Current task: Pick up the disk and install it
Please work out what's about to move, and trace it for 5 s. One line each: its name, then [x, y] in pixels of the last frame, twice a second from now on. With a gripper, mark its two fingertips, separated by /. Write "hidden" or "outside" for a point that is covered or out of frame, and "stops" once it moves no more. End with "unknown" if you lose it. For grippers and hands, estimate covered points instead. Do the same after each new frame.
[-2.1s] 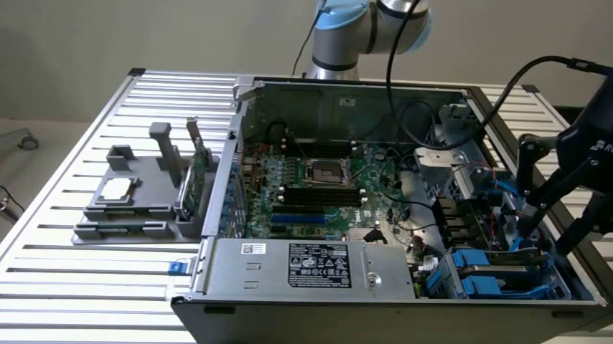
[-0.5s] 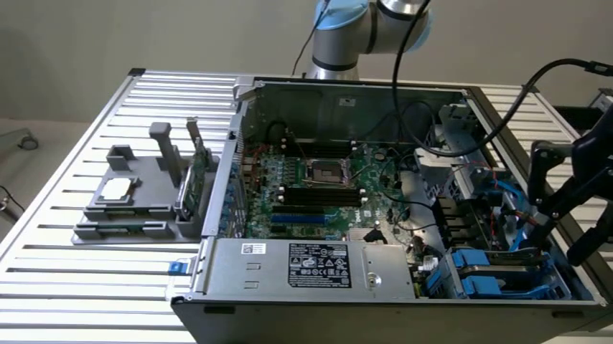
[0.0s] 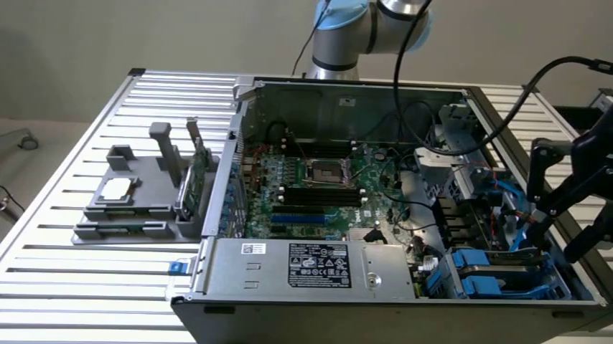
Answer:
gripper: [566, 254]/[532, 237] [569, 259]/[534, 242] [572, 264]/[537, 247] [575, 269]/[539, 251] [574, 271]/[539, 253] [572, 271]/[537, 252] [568, 271]/[534, 251] [566, 272]/[532, 251] [564, 275]/[531, 253] stops

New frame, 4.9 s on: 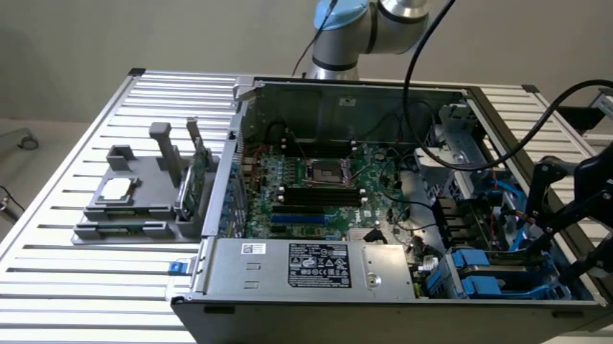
gripper: [562, 276]/[530, 253] [559, 273]/[528, 250] [557, 272]/[527, 248] [557, 274]/[527, 250] [555, 273]/[526, 249] [551, 270]/[523, 245] [548, 269]/[521, 244] [545, 271]/[519, 245] [542, 274]/[518, 248] [541, 275]/[518, 248] [545, 282]/[522, 255]

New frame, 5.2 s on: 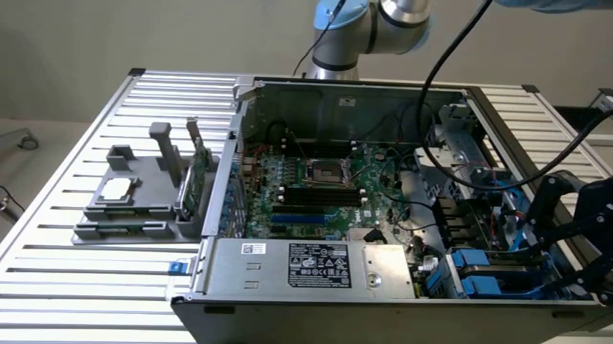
gripper: [547, 286]/[523, 258] [548, 287]/[524, 259] [544, 282]/[522, 254] [540, 274]/[520, 246] [540, 272]/[521, 244] [541, 271]/[522, 243] [542, 273]/[524, 244] [546, 279]/[528, 249] [549, 283]/[531, 253] [549, 286]/[531, 255] [543, 289]/[526, 258]

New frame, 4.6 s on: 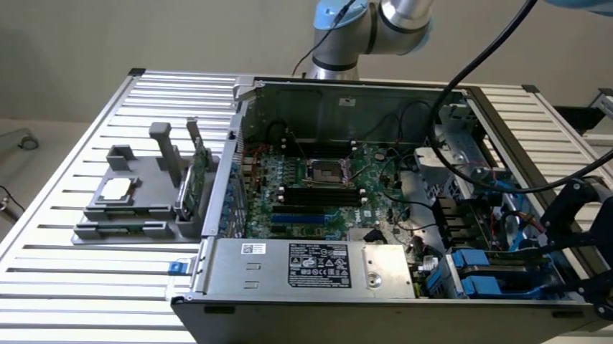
gripper: [548, 287]/[531, 256] [540, 288]/[523, 257] [527, 283]/[511, 252] [525, 279]/[509, 249] [525, 275]/[509, 245] [526, 274]/[511, 243] [531, 273]/[516, 243] [534, 273]/[519, 243] [537, 273]/[522, 242] stops

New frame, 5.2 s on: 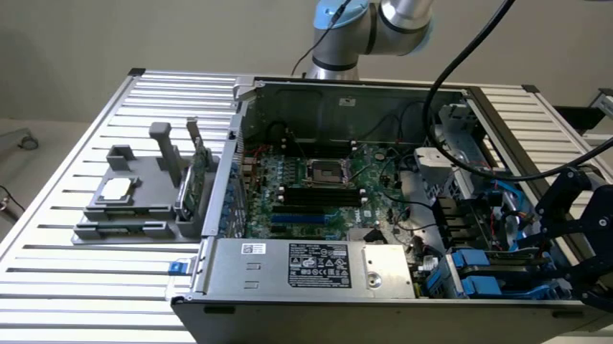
gripper: [540, 274]/[526, 243] [541, 275]/[527, 245] [540, 274]/[528, 248] [539, 273]/[529, 251] [539, 273]/[529, 251] [539, 274]/[529, 252] [536, 269]/[530, 256] [534, 266]/[532, 260] [531, 265]/[528, 259] [528, 263]/[526, 257] [528, 261]/[525, 255]

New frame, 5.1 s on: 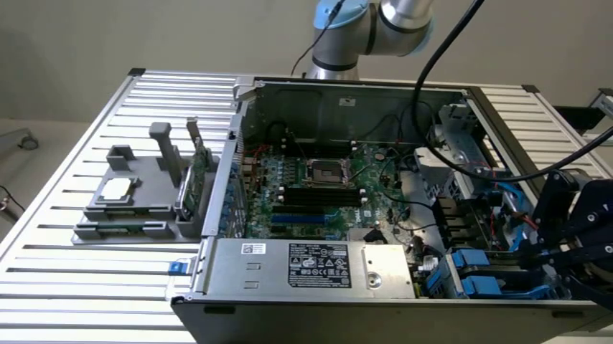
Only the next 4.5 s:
gripper: [527, 261]/[524, 255] [524, 263]/[522, 256] [520, 262]/[517, 256] [516, 258]/[513, 253] [513, 252]/[510, 246] [511, 246]/[508, 240] stops

